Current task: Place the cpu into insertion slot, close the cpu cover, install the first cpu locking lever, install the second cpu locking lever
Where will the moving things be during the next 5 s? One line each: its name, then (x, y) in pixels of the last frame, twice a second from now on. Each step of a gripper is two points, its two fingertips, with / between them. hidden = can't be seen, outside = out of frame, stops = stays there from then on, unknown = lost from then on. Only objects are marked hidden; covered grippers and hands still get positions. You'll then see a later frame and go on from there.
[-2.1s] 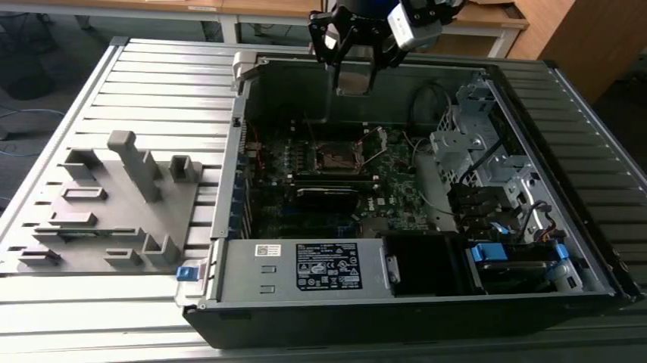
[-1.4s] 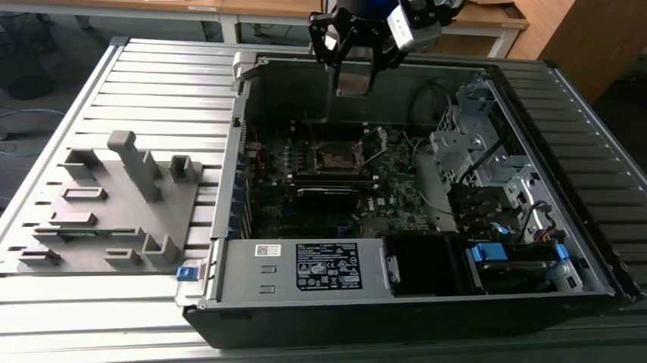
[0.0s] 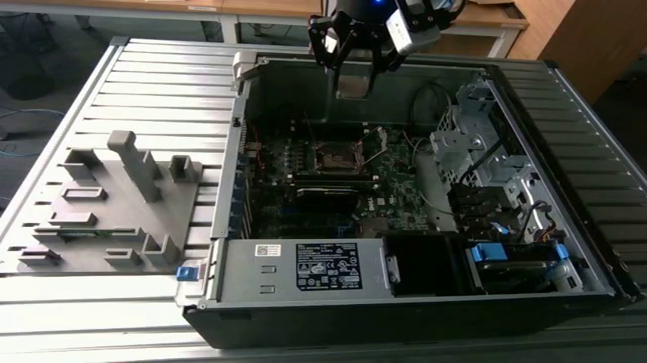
square silver CPU: (352, 88) (352, 89) (351, 90) (351, 92) (351, 94) (351, 96) (350, 98) (350, 99) (350, 103) (349, 106) (348, 110)
gripper: (365, 91)/(337, 91) (365, 93)/(337, 93) (365, 94)/(337, 93) (365, 95)/(336, 95) (365, 96)/(336, 96) (364, 99)/(336, 99) (364, 101)/(336, 101) (363, 103)/(336, 103) (363, 107)/(335, 107) (362, 109)/(335, 109) (361, 113)/(334, 113)

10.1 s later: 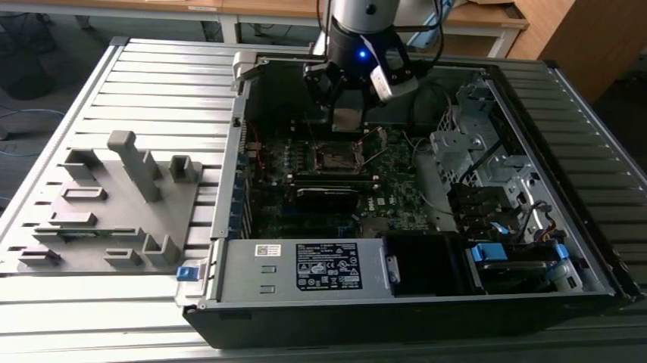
square silver CPU: (347, 120) (346, 120) (346, 122) (345, 123) (345, 125) (344, 127) (344, 129) stops
gripper: (360, 122)/(334, 122) (360, 122)/(334, 123) (360, 123)/(334, 123) (360, 125)/(334, 126) (359, 126)/(333, 126) (358, 128)/(332, 128) (357, 131)/(332, 131) stops

